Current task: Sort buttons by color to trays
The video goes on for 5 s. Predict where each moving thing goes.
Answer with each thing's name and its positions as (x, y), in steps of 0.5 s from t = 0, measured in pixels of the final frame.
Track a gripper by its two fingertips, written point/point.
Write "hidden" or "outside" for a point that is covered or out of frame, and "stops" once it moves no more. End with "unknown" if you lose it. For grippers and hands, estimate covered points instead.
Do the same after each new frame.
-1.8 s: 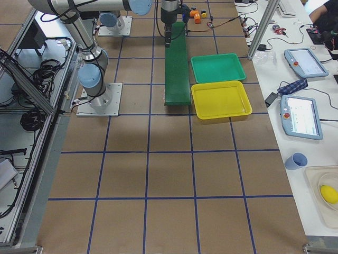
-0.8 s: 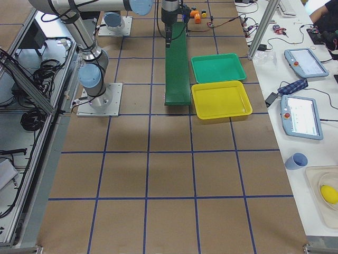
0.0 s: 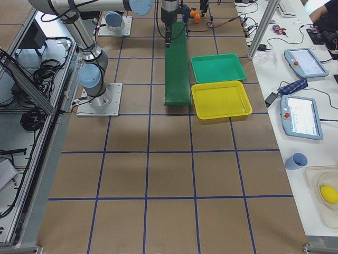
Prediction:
orange cylinder with white print: (198, 19) (198, 19) (198, 19) hidden hidden hidden hidden hidden (177, 30) (177, 32) (176, 33)
robot's left gripper: (201, 11)/(203, 16) (198, 13)/(198, 19) (198, 14)/(198, 20) (199, 15)/(199, 21) (198, 13)/(198, 18) (189, 10)/(190, 14) (178, 17)/(179, 23) (180, 22)/(181, 28) (177, 23)/(178, 29) (185, 7)/(185, 13) outside/(194, 4)
robot's right gripper: (168, 37)/(167, 47) (167, 37)/(167, 48) (167, 37)/(167, 48) (167, 37)/(167, 47) (169, 36)/(168, 47) (169, 37)/(169, 48) (170, 40)/(170, 50) (169, 45)/(168, 55) stops

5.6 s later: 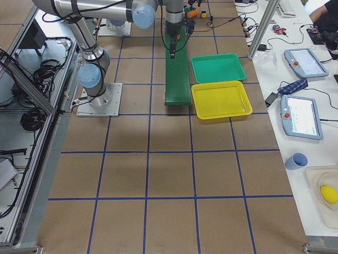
orange cylinder with white print: (176, 35) (176, 37) hidden hidden hidden hidden hidden (176, 46) (176, 47) (176, 49) (176, 51)
robot's right gripper: (173, 49)/(172, 58) (174, 48)/(173, 58) (175, 49)/(174, 59) (176, 49)/(175, 59) (177, 49)/(176, 59) (177, 50)/(177, 60) (178, 50)/(177, 60) (182, 52)/(181, 62) (183, 53)/(182, 63) (189, 54)/(188, 64) (191, 53)/(191, 64)

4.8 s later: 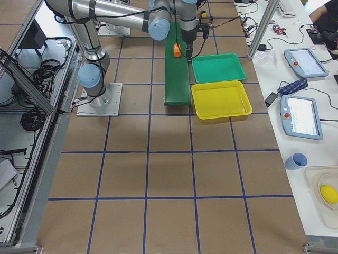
orange cylinder with white print: (176, 50) (177, 52) (177, 54) (177, 55) (177, 58) (177, 60) (178, 61) (178, 63) (178, 66) (178, 68) (178, 70)
plain orange cylinder: hidden hidden hidden hidden (175, 26) (175, 27) (176, 29) (176, 31) hidden hidden (175, 36)
robot's left gripper: (196, 12)/(189, 14) (195, 13)/(189, 16) (190, 6)/(188, 10) (178, 12)/(180, 17) (174, 22)/(177, 27) (174, 22)/(176, 28) (184, 7)/(185, 12) (199, 3)/(201, 8) (207, 4)/(208, 10) (206, 8)/(207, 13) (203, 13)/(205, 17)
robot's right gripper: (191, 54)/(190, 64) (193, 53)/(193, 63) (193, 58)/(192, 68) (189, 58)/(188, 69) (189, 53)/(189, 64) (189, 54)/(188, 64) (189, 54)/(188, 65) (189, 59)/(188, 69) (189, 61)/(188, 72) (189, 63)/(189, 74) (189, 56)/(189, 67)

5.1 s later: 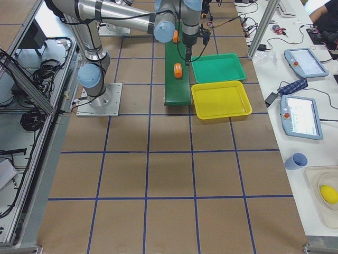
orange cylinder with white print: (178, 70) (178, 73) (178, 75) (178, 77) (178, 80) (178, 82) (178, 85) (179, 87) (179, 90) (179, 93) (179, 95)
plain orange cylinder: (175, 36) (175, 38) (175, 40) (175, 42) (176, 44) (176, 46) (176, 48) (176, 50) (176, 51) (176, 54) (176, 56)
yellow push button: (204, 14) (203, 12) hidden hidden hidden hidden hidden hidden (177, 35) (178, 37) (178, 39)
robot's left gripper: (203, 14)/(204, 18) (203, 13)/(204, 17) (194, 8)/(196, 12) (179, 17)/(180, 22) (176, 26)/(176, 31) (178, 22)/(179, 29) (184, 4)/(186, 10) outside/(196, 2) (196, 6)/(194, 11) stops
robot's right gripper: (188, 55)/(187, 65) (184, 49)/(183, 59) (183, 44)/(182, 55) (181, 43)/(180, 54) (178, 42)/(176, 53) (176, 42)/(175, 54) (176, 43)/(174, 54) (174, 41)/(173, 52) (168, 38)/(165, 50) (172, 38)/(171, 49) (174, 42)/(173, 52)

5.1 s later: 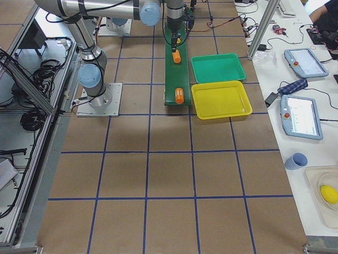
orange cylinder with white print: (179, 96) (180, 108) (180, 120) (180, 126) (178, 126) stops
plain orange cylinder: (176, 56) (176, 58) (176, 60) (176, 62) (176, 64) (177, 66) (177, 69) (177, 71) (177, 73) (177, 75) (177, 77)
yellow push button: (178, 39) (178, 41) (178, 43) (178, 45) (178, 47) (178, 49) (178, 50) (178, 52) (178, 54) (178, 56) (178, 58)
robot's left gripper: (195, 6)/(193, 11) (194, 8)/(191, 13) (194, 7)/(191, 12) (194, 9)/(191, 13) (194, 8)/(191, 12) (192, 7)/(192, 11) (184, 18)/(186, 22) (178, 26)/(179, 31) (177, 24)/(179, 31) (182, 13)/(184, 20) (186, 2)/(188, 7)
robot's right gripper: (175, 42)/(174, 52) (175, 40)/(174, 51) (174, 41)/(172, 52) (174, 41)/(172, 53) (174, 43)/(171, 54) (175, 44)/(169, 54) (175, 47)/(165, 55) (175, 48)/(164, 56) (174, 50)/(163, 57) (175, 52)/(163, 59) (176, 54)/(164, 59)

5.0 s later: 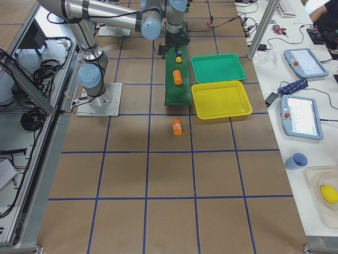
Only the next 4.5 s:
plain orange cylinder: (177, 77) (177, 80) (177, 82) (178, 84) (178, 87) (178, 89) (178, 92) (178, 94) (178, 97) (178, 98)
yellow push button: (178, 58) (178, 60) (179, 62) (179, 65) (179, 66) (179, 69) (183, 73) (192, 78) (201, 83) (205, 85)
robot's right gripper: (176, 54)/(164, 59) (178, 56)/(166, 61) (184, 59)/(172, 64) (186, 59)/(175, 64) (185, 62)/(174, 67) (184, 65)/(173, 69) (183, 69)/(177, 71) (190, 70)/(184, 72) (203, 78)/(197, 80) (210, 87)/(204, 89)

